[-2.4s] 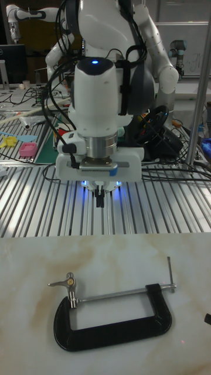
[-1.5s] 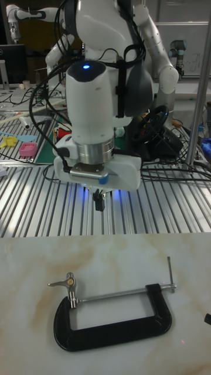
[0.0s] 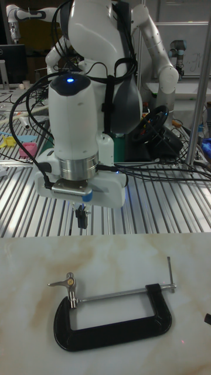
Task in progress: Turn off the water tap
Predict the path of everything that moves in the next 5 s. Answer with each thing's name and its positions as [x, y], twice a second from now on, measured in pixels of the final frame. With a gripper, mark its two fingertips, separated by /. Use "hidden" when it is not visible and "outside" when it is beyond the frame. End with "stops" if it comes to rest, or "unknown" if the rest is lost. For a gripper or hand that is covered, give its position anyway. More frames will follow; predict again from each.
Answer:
robot gripper: [80, 227]/[85, 228] [80, 227]/[85, 228] [80, 227]/[84, 228] [80, 228]/[84, 230] [75, 238]/[79, 239] [66, 252]/[70, 253] [57, 266]/[61, 268] [56, 275]/[60, 277] [54, 284]/[58, 286] [54, 287]/[58, 288] [54, 288]/[57, 290]

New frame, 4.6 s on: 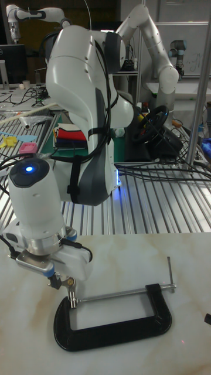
robot gripper: [54, 287]/[58, 289] [53, 288]/[57, 290] [53, 289]/[57, 291] [52, 291]/[56, 293] [52, 295]/[56, 297] [53, 294]/[56, 296] [53, 292]/[57, 294] [54, 290]/[57, 292] stops

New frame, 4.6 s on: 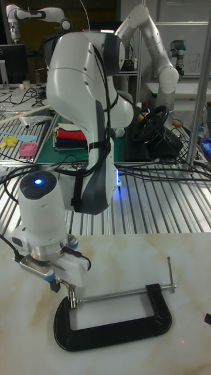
metal water tap with lever handle: [69, 287] [69, 287] [69, 287] [69, 287] [70, 287] [70, 286] [71, 286] [73, 285] stops
robot gripper: [53, 290]/[56, 292] [53, 289]/[56, 291] [53, 289]/[57, 291] [53, 288]/[57, 290] [55, 283]/[58, 285] [57, 277]/[60, 279] [58, 273]/[62, 275] [62, 271]/[66, 273] [64, 265]/[67, 267] [62, 254]/[65, 256] [59, 245]/[63, 246]

